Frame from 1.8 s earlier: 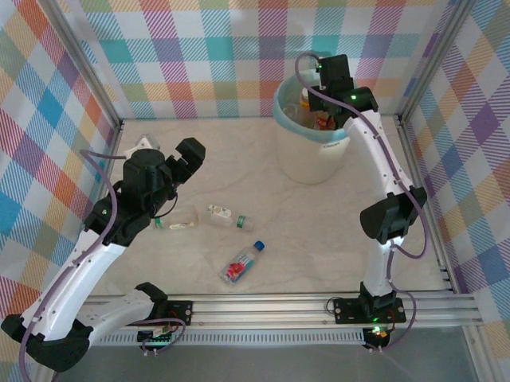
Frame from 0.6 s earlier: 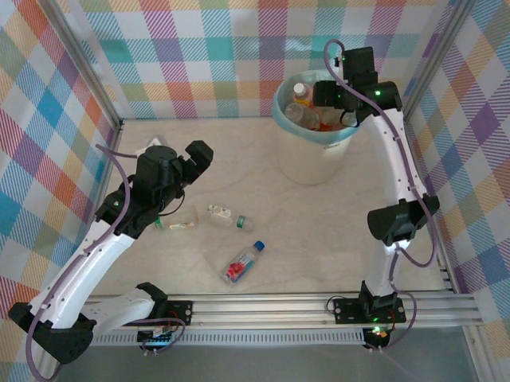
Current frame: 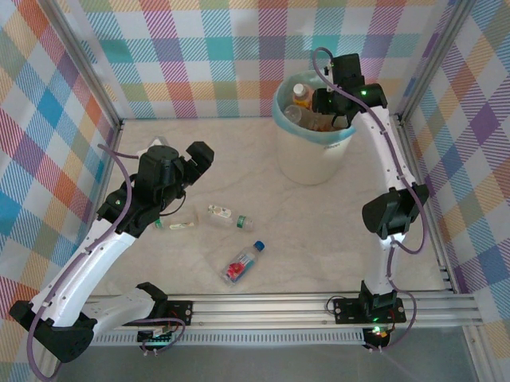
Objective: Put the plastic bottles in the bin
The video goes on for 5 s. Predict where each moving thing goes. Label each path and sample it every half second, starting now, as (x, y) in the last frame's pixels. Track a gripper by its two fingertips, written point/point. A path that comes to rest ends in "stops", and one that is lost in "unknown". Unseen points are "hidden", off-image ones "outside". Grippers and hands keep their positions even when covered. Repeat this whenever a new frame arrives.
clear bottle with white label and green band: (229, 217) (229, 217) (229, 217) (229, 217) (228, 213) (226, 189) hidden hidden (333, 107) (333, 111) (333, 111)
robot's left gripper: (186, 172)/(207, 151) (170, 181)/(194, 159) (187, 214)/(210, 195) (209, 221)/(230, 202) (219, 227)/(237, 210) (219, 201)/(233, 190) (247, 97)/(266, 93) (309, 96)/(327, 102) (310, 91)/(335, 102) (307, 92)/(336, 104) (265, 94)/(299, 104)
robot's right gripper: (318, 103)/(331, 103) (318, 87)/(343, 88) (297, 138)/(322, 135) (298, 158)/(323, 155) (302, 160)/(328, 156) (309, 158)/(336, 153) (348, 137)/(382, 132) (347, 138)/(381, 132) (341, 142)/(373, 135) (336, 142)/(368, 135) (309, 150)/(335, 141)

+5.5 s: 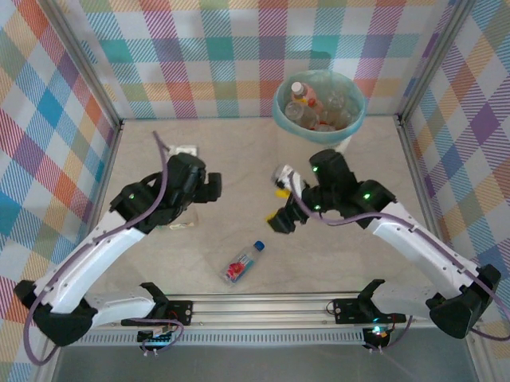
blue-capped bottle with red flower label: (241, 263) (241, 263) (241, 263) hidden hidden (300, 89) (316, 94) (322, 101) hidden hidden hidden
robot's left gripper: (179, 177)/(213, 178) (161, 230)/(191, 219) (144, 237)/(172, 220) (137, 237)/(166, 221) (137, 213)/(169, 200) (209, 121)/(243, 121) (238, 113)/(270, 114) (238, 115)/(269, 115) (238, 124)/(269, 123) (238, 126)/(269, 125) (217, 137)/(249, 135)
robot's right gripper: (265, 220)/(275, 196) (245, 282)/(231, 253) (238, 283)/(222, 260) (236, 281)/(224, 266) (232, 247)/(226, 230) (275, 99)/(288, 83) (298, 87)/(321, 74) (306, 85)/(325, 77) (308, 100)/(324, 97) (309, 97)/(326, 96) (309, 90)/(331, 89)

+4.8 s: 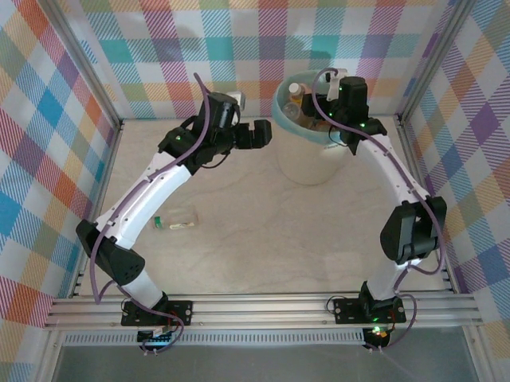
clear bottle with green neck: (175, 219) (175, 219) (175, 219) (175, 219) (175, 219) (173, 219) (171, 196) (183, 157) (207, 132) (218, 127) (224, 130)
robot's left gripper: (234, 130)/(264, 129) (173, 168)/(203, 158) (161, 221)/(178, 197) (152, 234)/(160, 207) (154, 231)/(156, 212) (155, 230)/(156, 219) (148, 203)/(149, 192) (161, 152)/(161, 140) (187, 127)/(184, 115) (199, 122)/(196, 110) (203, 125)/(201, 113)
robot's right gripper: (308, 98)/(328, 97) (297, 93)/(320, 88) (250, 155)/(268, 144) (248, 167)/(266, 156) (249, 170)/(267, 159) (251, 170)/(269, 159) (255, 166)/(274, 155) (257, 152)/(277, 142) (260, 148)/(281, 131) (233, 144)/(251, 121) (224, 135)/(236, 126)

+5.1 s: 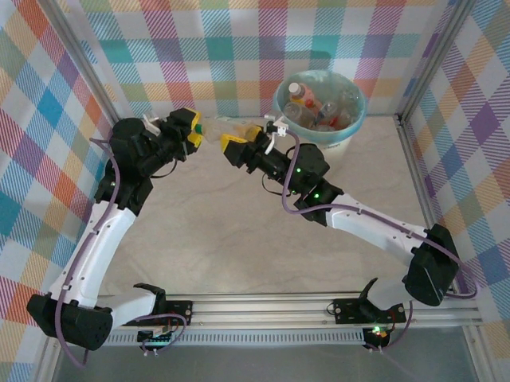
clear bottle with green neck: (225, 131) (278, 90) (300, 88) hidden hidden hidden hidden (319, 89) stops
robot's left gripper: (201, 126)/(200, 114) (176, 134)/(182, 111) (175, 145)/(191, 126) (178, 149)/(195, 131) (180, 150)/(198, 132) (180, 150)/(198, 132) (177, 152)/(198, 134) (159, 166)/(189, 158) (152, 190)/(181, 185) (161, 195)/(187, 193) (165, 191)/(191, 189)
robot's right gripper: (224, 135)/(235, 127) (270, 100)/(289, 91) (316, 80)/(338, 74) (309, 86)/(328, 81) (315, 83)/(339, 81) (316, 94)/(332, 93) (313, 85)/(333, 86) (338, 133)/(362, 131) (334, 204)/(358, 201) (329, 194)/(352, 189) (330, 187)/(354, 182)

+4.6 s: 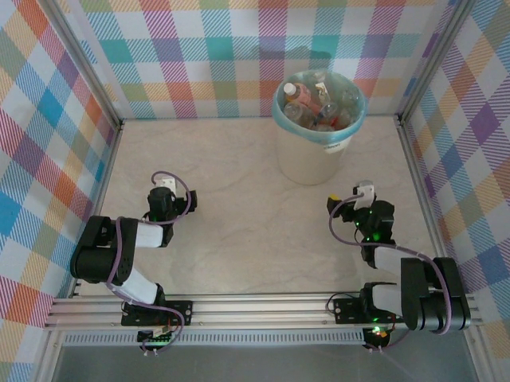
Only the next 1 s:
robot's right gripper: (331, 194)/(355, 190) (335, 187)/(361, 183) (338, 180)/(363, 180)

